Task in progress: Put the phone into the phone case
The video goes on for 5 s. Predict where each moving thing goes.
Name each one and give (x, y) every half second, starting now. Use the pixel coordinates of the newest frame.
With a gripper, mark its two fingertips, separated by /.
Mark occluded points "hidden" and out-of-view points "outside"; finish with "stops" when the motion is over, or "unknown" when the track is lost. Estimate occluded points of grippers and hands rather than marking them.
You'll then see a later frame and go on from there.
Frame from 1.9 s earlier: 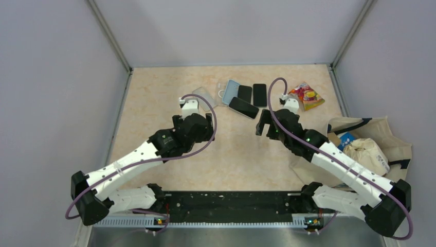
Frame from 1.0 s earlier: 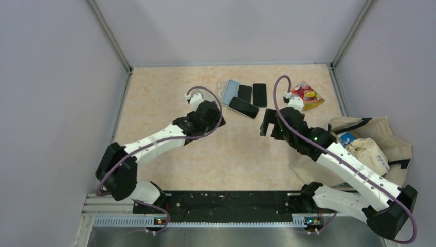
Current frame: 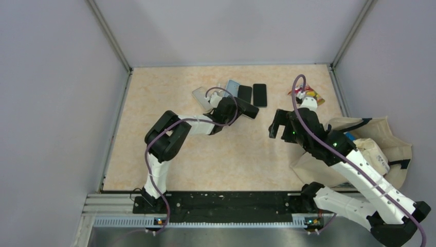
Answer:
black phone with silver edge: (244, 108) (244, 108) (245, 108) (246, 109) (241, 116) (231, 121) (230, 116) (230, 114) (230, 112) (236, 113) (252, 115)
black phone: (244, 96) (244, 96) (244, 96) (244, 97) (242, 105) (235, 115) stops
robot's left gripper: (236, 116)/(244, 108) (236, 113)/(241, 105) (238, 110)/(241, 103) (242, 106)/(242, 105) (237, 115)/(237, 114) (225, 117)/(225, 116) (226, 114)/(226, 113) (227, 110)/(227, 109) (227, 108)/(227, 108) (222, 106)/(225, 102) (192, 100)/(196, 97)
robot's right gripper: (271, 127)/(293, 131) (271, 128)/(293, 131) (270, 128)/(292, 131) (269, 127)/(291, 130) (262, 127)/(284, 127) (241, 122)/(257, 121) (236, 122)/(250, 122) (232, 118)/(240, 118) (230, 111)/(232, 112) (234, 112)/(234, 113) (254, 115)/(255, 115)

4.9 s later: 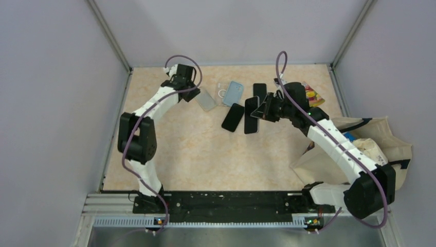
black phone with silver edge: (251, 115) (255, 118) (257, 120) (258, 121) (258, 123) (254, 127) (240, 136) (229, 140) (218, 145) (211, 150) (209, 153)
translucent grey phone case: (204, 99) (204, 99) (204, 99) (205, 99) (201, 102) (195, 113) (205, 148) (207, 157) stops
robot's left gripper: (193, 97)/(197, 94) (191, 108)/(195, 105) (194, 105)/(199, 101) (195, 103)/(199, 101) (197, 103)/(197, 103) (186, 113)/(186, 113) (196, 158)/(196, 158) (198, 157)/(200, 157) (191, 154)/(192, 153) (194, 159)/(194, 159) (199, 158)/(199, 158)
robot's right gripper: (253, 114)/(253, 114) (258, 118)/(259, 119) (259, 119)/(259, 119) (260, 121)/(260, 121) (260, 122)/(261, 122) (257, 124)/(257, 124) (241, 132)/(241, 132) (226, 140)/(227, 140) (218, 144)/(218, 144) (211, 149)/(211, 149) (208, 153)/(209, 153)

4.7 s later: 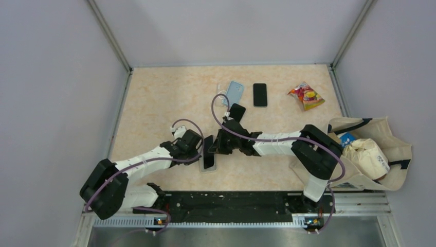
robot's left gripper: (197, 159)/(197, 159) (200, 157)/(200, 157) (200, 157)/(200, 157) (200, 157)/(200, 157) (201, 157)/(201, 157) (203, 159)/(203, 159) (204, 162)/(204, 162) (203, 164)/(204, 164) (201, 167)/(201, 167) stops
robot's right gripper: (209, 151)/(210, 151) (209, 154)/(210, 154) (209, 155)/(209, 155) (210, 155)/(213, 155) (214, 153)/(220, 153) (218, 154)/(224, 154) (221, 159)/(223, 159) (220, 161)/(224, 161) (223, 164)/(227, 163) (223, 167)/(223, 167) (223, 168)/(223, 168)

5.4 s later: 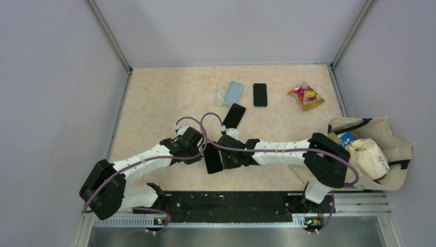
robot's left gripper: (198, 160)/(199, 159) (202, 153)/(202, 153) (212, 151)/(212, 151) (212, 151)/(212, 151) (212, 151)/(212, 151) (212, 150)/(212, 150) (210, 148)/(210, 148) (210, 152)/(212, 152) (210, 153)/(213, 152) (202, 152)/(217, 149) (212, 147)/(230, 151)
robot's right gripper: (224, 165)/(228, 164) (222, 150)/(230, 150) (226, 148)/(231, 148) (230, 146)/(230, 146) (229, 147)/(229, 147) (229, 148)/(230, 148) (220, 146)/(222, 146) (230, 151)/(237, 151) (223, 158)/(226, 158) (229, 151)/(245, 151) (244, 132)/(261, 135)

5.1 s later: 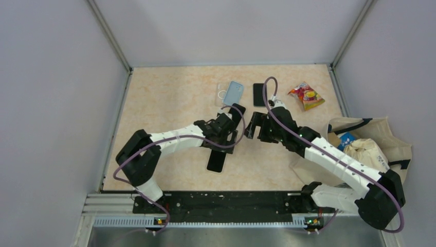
black phone with silver edge: (218, 157) (212, 151) (207, 146) (198, 136) (190, 133) (183, 129) (178, 127) hidden hidden hidden (178, 127)
black phone: (234, 117) (234, 117) (234, 117) (234, 117) (234, 117) (234, 117) (234, 117) (234, 117) (234, 117) (234, 118) (226, 127)
translucent grey phone case: (218, 157) (212, 152) (207, 146) (198, 136) (190, 133) (183, 129) (178, 127) hidden hidden hidden (178, 127)
robot's left gripper: (212, 147)/(230, 151) (210, 149)/(227, 155) (211, 150)/(225, 154) (188, 124)/(202, 121) (176, 114)/(190, 111) (170, 124)/(187, 123) (192, 112)/(210, 113) (221, 112)/(238, 114) (225, 114)/(242, 116) (227, 115)/(243, 119) (219, 124)/(233, 127)
robot's right gripper: (245, 132)/(262, 135) (247, 135)/(264, 138) (247, 136)/(264, 138) (248, 136)/(265, 138) (249, 139)/(266, 140) (248, 138)/(267, 138) (257, 127)/(276, 130) (266, 123)/(284, 127) (265, 123)/(284, 127) (266, 123)/(284, 127) (262, 123)/(279, 126)

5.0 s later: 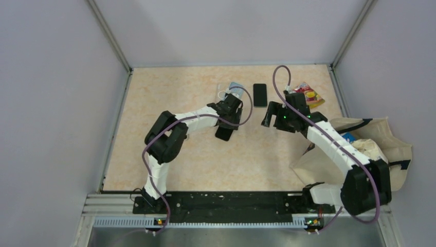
black phone: (227, 127) (208, 136) (207, 137) (206, 138) (205, 138) (205, 137) (206, 137) (207, 139) (210, 140) (218, 140) (228, 140)
light blue phone case: (234, 95) (234, 95) (234, 95) (233, 95) (234, 96) (240, 112) (239, 135) (229, 141) stops
robot's left gripper: (221, 123)/(234, 126) (201, 134)/(215, 133) (200, 136)/(215, 135) (199, 137)/(214, 136) (198, 136)/(212, 135) (199, 135)/(214, 133) (200, 136)/(215, 133) (200, 138)/(214, 136) (201, 139)/(215, 137) (217, 139)/(231, 137) (225, 138)/(240, 138)
robot's right gripper: (263, 123)/(279, 127) (246, 109)/(256, 112) (240, 104)/(248, 108) (234, 98)/(240, 101) (239, 102)/(239, 102) (247, 113)/(248, 114) (247, 142)/(247, 142) (235, 146)/(237, 146) (238, 134)/(251, 136) (245, 137)/(258, 140) (249, 136)/(262, 139)

